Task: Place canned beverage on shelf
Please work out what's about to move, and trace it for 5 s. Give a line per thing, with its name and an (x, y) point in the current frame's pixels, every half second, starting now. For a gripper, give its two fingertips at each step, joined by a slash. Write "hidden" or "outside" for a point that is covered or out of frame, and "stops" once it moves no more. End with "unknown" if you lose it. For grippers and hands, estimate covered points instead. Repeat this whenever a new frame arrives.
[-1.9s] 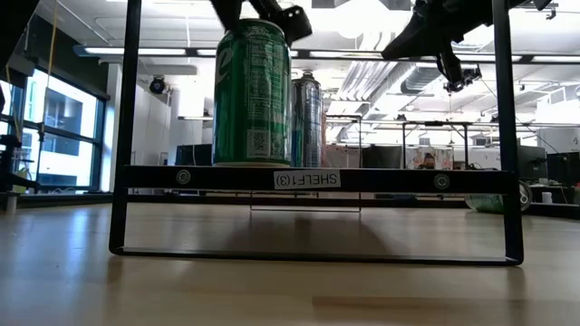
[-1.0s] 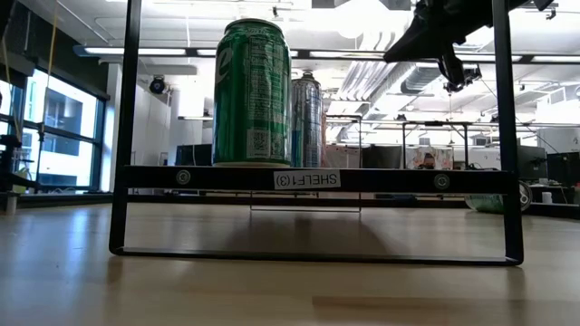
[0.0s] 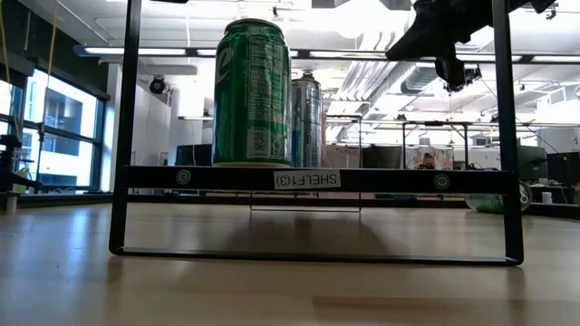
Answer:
green Sprite can: (253, 94) (253, 94) (253, 94) (253, 94) (253, 94) (259, 99) (268, 107) (274, 114) stops
robot's left gripper: outside outside outside (208, 19)/(208, 19) (226, 52)/(226, 52) (251, 69)/(251, 69) (269, 86)/(269, 86) (273, 101)/(273, 101) (275, 108)/(275, 108) (251, 43)/(251, 43) (191, 14)/(191, 14)
robot's right gripper: (386, 58)/(386, 58) (393, 44)/(393, 44) (403, 37)/(403, 37) (411, 46)/(411, 46) (411, 46)/(411, 46) (409, 48)/(409, 48) (409, 48)/(409, 48) (409, 48)/(409, 48) (408, 45)/(408, 45) (414, 40)/(414, 40) (351, 90)/(351, 90)

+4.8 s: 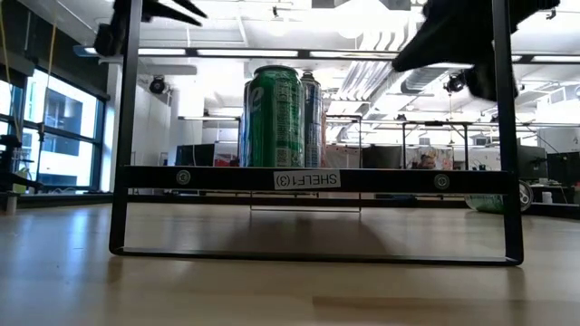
green Sprite can: (275, 118) (275, 118) (275, 118) (268, 119) (264, 119) (257, 119) stops
robot's left gripper: (205, 25)/(205, 25) (187, 10)/(187, 10) (187, 10)/(187, 10) (186, 9)/(186, 9) (186, 9)/(186, 9) (186, 10)/(186, 10) (182, 15)/(182, 15) (172, 10)/(172, 10) outside outside outside
robot's right gripper: (395, 67)/(395, 67) (322, 126)/(322, 126) (315, 122)/(315, 122) (300, 116)/(300, 116) (295, 107)/(295, 107) (287, 104)/(287, 104) (306, 86)/(306, 86) (423, 33)/(423, 33) outside outside outside

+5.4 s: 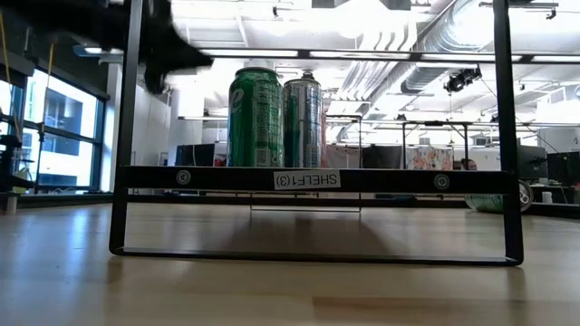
robot's left gripper: (213, 55)/(213, 55) (207, 119)/(207, 119) (228, 134)/(228, 134) (241, 144)/(241, 144) (248, 142)/(248, 142) (229, 102)/(229, 102) outside outside outside outside outside
robot's right gripper: outside outside outside outside outside outside outside outside outside outside outside/(376, 5)

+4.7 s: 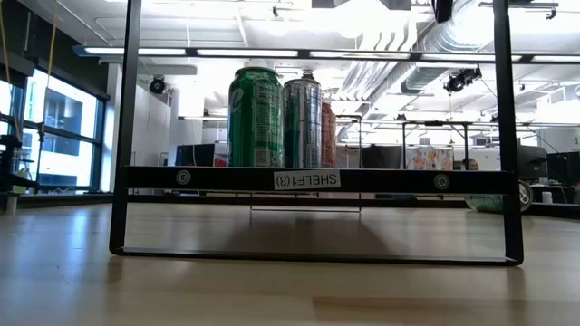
green Sprite can: (498, 195) (498, 195) (498, 195) (498, 195) (498, 195) (498, 195) (494, 194) (466, 160) (411, 80) (357, 0) (300, 0)
robot's right gripper: outside (372, 1)/(376, 9) (375, 50)/(388, 69) (414, 112)/(446, 115) (471, 172)/(512, 162) (483, 192)/(527, 183) (486, 211)/(530, 205) (476, 198)/(510, 194) (405, 89)/(427, 98) (347, 3)/(362, 27) outside/(304, 2)

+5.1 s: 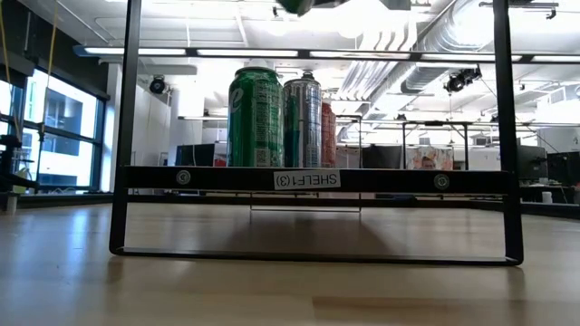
green Sprite can: (289, 0) (275, 0) (272, 0) (270, 0) (272, 0) (227, 0) hidden hidden hidden hidden hidden
robot's right gripper: outside/(293, 7) outside/(272, 10) outside/(271, 6) outside/(268, 1) outside/(270, 4) outside/(289, 7) outside/(292, 17) outside outside outside outside

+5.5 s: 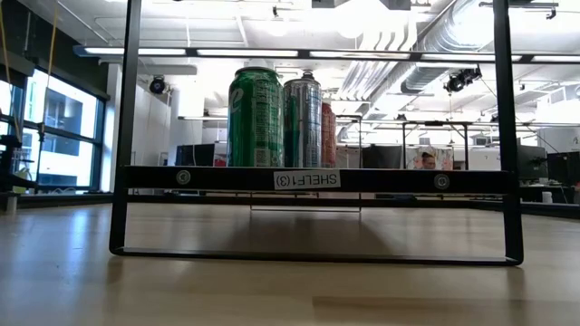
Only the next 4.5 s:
green Sprite can: hidden hidden (344, 18) (371, 90) (360, 99) (348, 108) stops
robot's right gripper: outside outside outside/(352, 5) (346, 76)/(355, 93) (335, 100)/(351, 114) (321, 99)/(339, 114) (319, 100)/(336, 115) (320, 97)/(335, 115) (317, 99)/(329, 116) (293, 24)/(306, 59)

